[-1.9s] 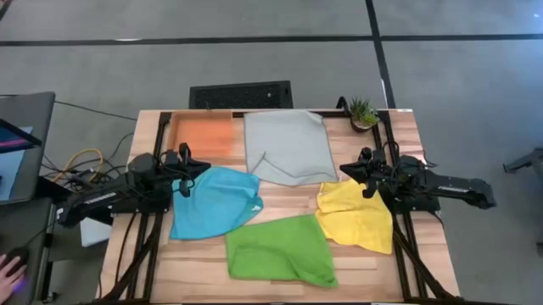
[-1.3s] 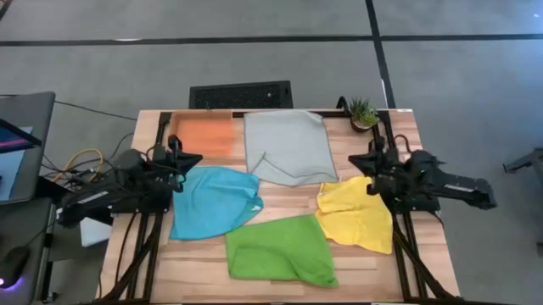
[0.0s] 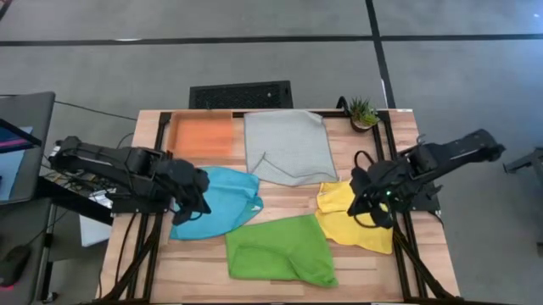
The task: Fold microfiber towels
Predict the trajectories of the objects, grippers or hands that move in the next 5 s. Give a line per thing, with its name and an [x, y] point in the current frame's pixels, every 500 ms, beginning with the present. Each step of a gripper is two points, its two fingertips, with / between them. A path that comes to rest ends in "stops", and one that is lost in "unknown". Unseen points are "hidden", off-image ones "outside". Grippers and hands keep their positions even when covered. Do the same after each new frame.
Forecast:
robot's left gripper: [211, 212]/[211, 212] [213, 209]/[213, 209] [226, 228]/[226, 228] [231, 251]/[231, 251] [230, 250]/[230, 250] [229, 249]/[229, 249] [229, 249]/[229, 249] [229, 249]/[229, 249] [234, 241]/[234, 241] [241, 233]/[241, 233] [237, 229]/[236, 237]
robot's right gripper: [349, 216]/[348, 213] [334, 229]/[333, 227] [350, 256]/[349, 255] [347, 256]/[345, 249] [345, 270]/[342, 258] [330, 287]/[327, 275] [330, 290]/[326, 279] [329, 288]/[326, 278] [325, 280]/[325, 279] [325, 265]/[325, 264] [320, 256]/[320, 256]

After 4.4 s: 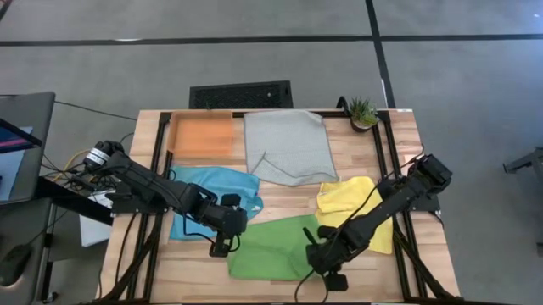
green microfiber towel: [282, 251] [282, 251] [282, 251] [282, 251] [281, 251] [280, 251] [280, 251] [279, 250] [278, 247] [277, 243] [278, 208]
robot's left gripper: [241, 234]/[241, 234] [238, 229]/[237, 237] [237, 234]/[237, 241] [240, 238]/[240, 245] [241, 243]/[240, 250] [241, 251]/[240, 257] [242, 254]/[242, 254] [242, 255]/[242, 255] [237, 249]/[237, 249] [236, 247]/[236, 247] [238, 202]/[238, 202]
robot's right gripper: [324, 268]/[324, 268] [320, 256]/[320, 256] [320, 256]/[320, 256] [320, 256]/[320, 256] [321, 255]/[321, 255] [321, 254]/[321, 254] [322, 253]/[322, 253] [321, 252]/[321, 252] [324, 246]/[324, 246] [330, 231]/[330, 231] [330, 191]/[330, 190]

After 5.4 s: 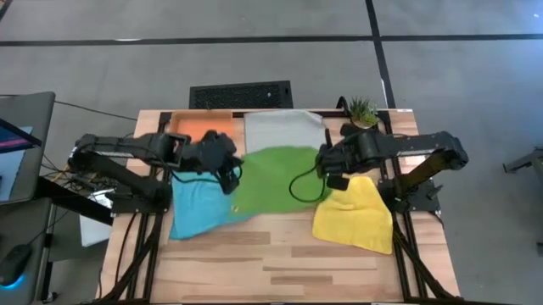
green microfiber towel: [280, 180] [278, 197] [277, 212] [277, 181] [283, 138] [277, 171] [275, 191] [274, 206] [274, 205] [274, 202] [276, 200]
robot's left gripper: [243, 162]/[243, 162] [234, 187]/[234, 187] [233, 219]/[233, 219] [238, 174]/[238, 174] [238, 135]/[238, 135] [227, 182]/[227, 182] [224, 224]/[224, 224] [225, 241]/[225, 241] [228, 225]/[228, 225] [224, 205]/[224, 205] [222, 197]/[222, 197]
robot's right gripper: [336, 155]/[336, 155] [336, 177]/[336, 177] [341, 197]/[341, 197] [335, 152]/[335, 152] [339, 115]/[339, 115] [336, 158]/[336, 157] [335, 198]/[335, 198] [332, 218]/[332, 218] [329, 206]/[329, 205] [321, 180]/[321, 180] [320, 174]/[320, 173]

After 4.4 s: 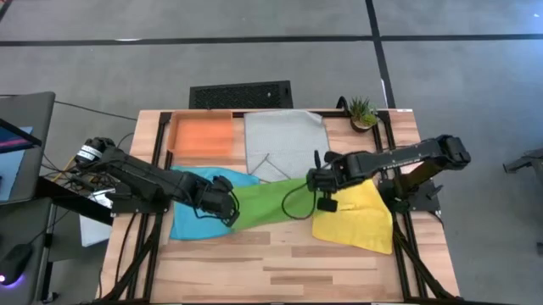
robot's left gripper: [228, 208]/[228, 208] [222, 198]/[222, 198] [222, 192]/[224, 194] [227, 200]/[232, 207] [230, 222]/[231, 231] [230, 218]/[231, 226] [231, 218]/[232, 227] [228, 212]/[229, 221] [230, 216]/[231, 221] [227, 217]/[227, 217] [240, 208]/[240, 208]
robot's right gripper: [321, 184]/[321, 184] [320, 174]/[320, 173] [320, 173]/[321, 169] [320, 174]/[323, 165] [318, 181]/[320, 171] [319, 190]/[320, 180] stops

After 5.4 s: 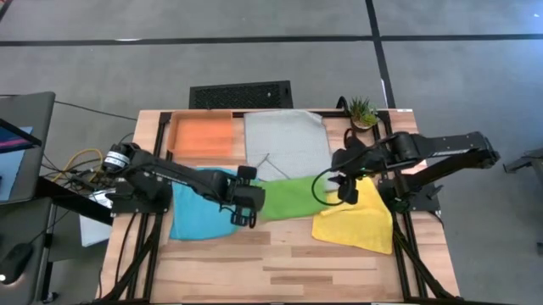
green microfiber towel: [287, 197] [294, 197] [300, 195] stops
robot's left gripper: [255, 197]/[255, 197] [278, 188]/[278, 188] [305, 177]/[305, 177] [308, 169]/[308, 169] [314, 173]/[314, 173] [316, 187]/[316, 187] [319, 188]/[319, 192] [321, 186]/[322, 194] [284, 181]/[287, 190] [256, 186]/[259, 194] [243, 188]/[247, 195]
robot's right gripper: [329, 179]/[330, 170] [335, 178]/[336, 168] [342, 177]/[343, 168] [343, 177]/[345, 168] [345, 177]/[346, 168] [346, 177]/[347, 168] [347, 177]/[348, 168] [347, 177]/[348, 168] [348, 179]/[349, 169] [350, 187]/[349, 177] [350, 188]/[350, 178]

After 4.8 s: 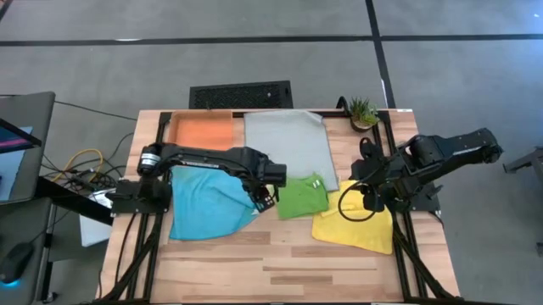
green microfiber towel: [300, 197] [300, 197] [300, 197] [300, 197] [300, 197] [300, 197] [300, 197] [301, 197] [305, 197] [305, 194] [281, 178]
robot's left gripper: [254, 187]/[258, 195] [235, 177]/[242, 184] [247, 191]/[253, 192] [268, 197]/[274, 197] [272, 194]/[278, 194] [275, 194]/[281, 194] [277, 189]/[282, 189] [280, 188]/[281, 188] [287, 191]/[287, 191] [292, 185]/[292, 185] [278, 165]/[278, 165]

